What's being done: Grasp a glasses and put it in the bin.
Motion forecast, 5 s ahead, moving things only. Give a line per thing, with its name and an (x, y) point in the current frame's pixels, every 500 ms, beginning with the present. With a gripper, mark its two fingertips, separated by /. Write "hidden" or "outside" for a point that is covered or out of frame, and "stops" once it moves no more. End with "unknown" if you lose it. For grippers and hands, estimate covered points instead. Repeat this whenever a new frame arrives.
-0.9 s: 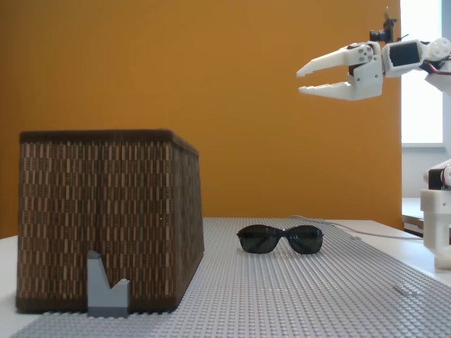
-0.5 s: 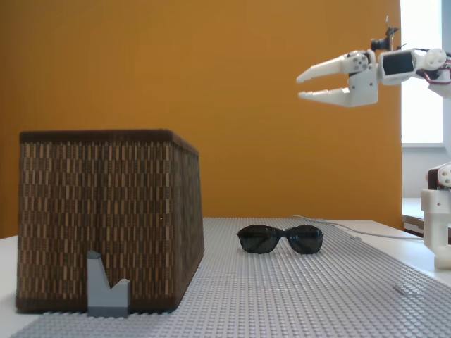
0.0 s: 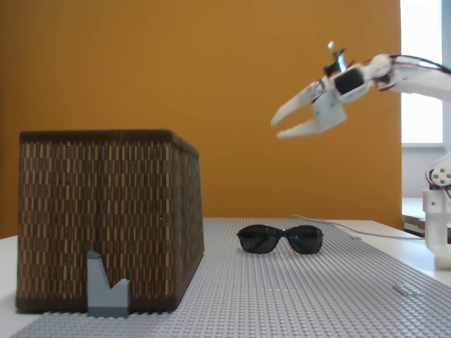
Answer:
black sunglasses: (280, 239) (280, 239) (280, 239) (280, 240) (274, 223) (244, 185) (192, 150) (150, 128) hidden hidden hidden
brown woven bin: (109, 220) (109, 220) (109, 220) (109, 220) (109, 220) (109, 220) (109, 220) (103, 219) stops
gripper: (275, 135)/(271, 127) (284, 195)/(277, 187) (304, 213)/(293, 204) (313, 240)/(300, 231) (311, 241)/(311, 241) (288, 177)/(288, 177) (240, 125)/(240, 125) (175, 155)/(175, 155) (179, 157)/(171, 146) (189, 100)/(181, 80) outside

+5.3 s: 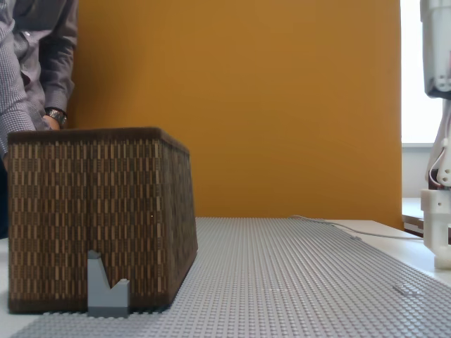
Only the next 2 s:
gripper: outside (283, 24)/(285, 4) (274, 70)/(274, 50) (276, 66)/(277, 54) (277, 65)/(277, 61)

